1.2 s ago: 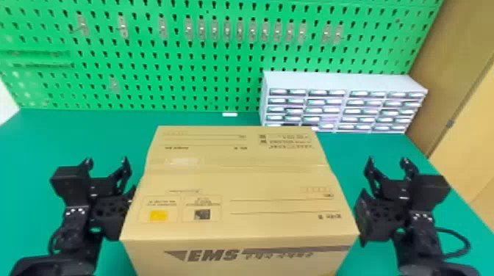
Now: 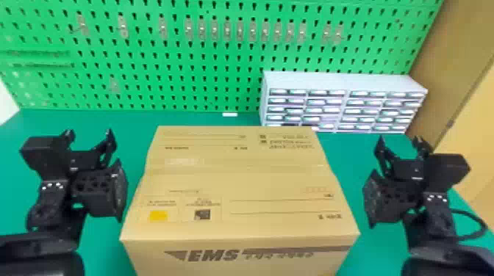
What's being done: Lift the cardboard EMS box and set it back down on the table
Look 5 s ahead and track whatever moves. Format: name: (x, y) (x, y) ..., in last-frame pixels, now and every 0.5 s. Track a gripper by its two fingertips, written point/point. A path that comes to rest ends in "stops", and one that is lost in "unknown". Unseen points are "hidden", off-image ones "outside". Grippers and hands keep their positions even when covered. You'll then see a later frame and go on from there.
cardboard EMS box: (240, 208) (240, 206) (240, 202) (240, 195) (241, 189) (241, 182) (243, 180) (244, 180) (246, 180) (245, 177) (243, 167)
left gripper: (70, 130)/(110, 130) (74, 139)/(113, 137) (75, 139)/(114, 137) (70, 140)/(110, 138) (61, 141)/(102, 139) (53, 142)/(94, 139) (61, 142)/(101, 140) (82, 142)/(120, 141) (102, 142)/(138, 142) (110, 139)/(146, 139) (110, 128)/(145, 128)
right gripper: (381, 136)/(418, 137) (379, 142)/(415, 143) (379, 142)/(415, 143) (382, 143)/(418, 145) (387, 145)/(423, 146) (391, 147)/(429, 148) (384, 143)/(422, 144) (370, 135)/(407, 136) (355, 127)/(392, 127) (347, 121)/(383, 121) (343, 111)/(380, 111)

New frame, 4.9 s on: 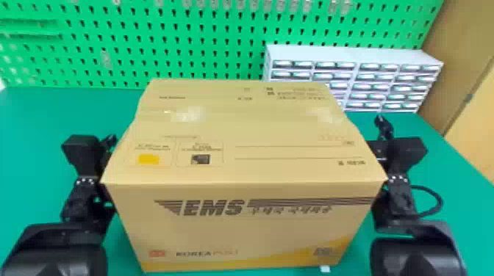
cardboard EMS box: (243, 174) (242, 140) (239, 128) (240, 129) (241, 130) (241, 130) (240, 130) (240, 145) (239, 165) (239, 173) (239, 174)
left gripper: (111, 136)/(147, 136) (103, 97)/(140, 98) (98, 82)/(136, 82) (98, 81)/(136, 82) (100, 82)/(137, 82) (100, 82)/(137, 82) (98, 80)/(136, 81) (100, 94)/(138, 95) (103, 115)/(139, 116) (105, 131)/(141, 131) (84, 125)/(122, 125)
right gripper: (343, 116)/(379, 116) (346, 88)/(384, 89) (348, 76)/(386, 77) (348, 77)/(386, 78) (349, 79)/(387, 80) (349, 79)/(387, 80) (347, 80)/(385, 81) (343, 94)/(381, 95) (337, 115)/(373, 116) (339, 131)/(374, 131) (364, 131)/(399, 132)

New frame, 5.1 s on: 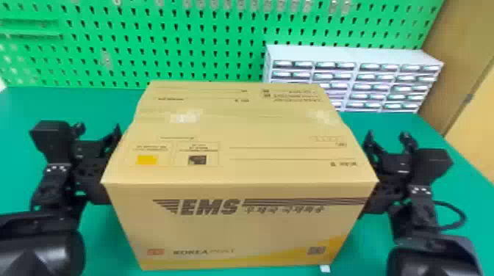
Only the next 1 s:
left gripper: (79, 124)/(118, 124) (71, 127)/(109, 127) (66, 130)/(104, 129)
right gripper: (369, 131)/(404, 133) (390, 137)/(426, 140) (403, 140)/(440, 145)

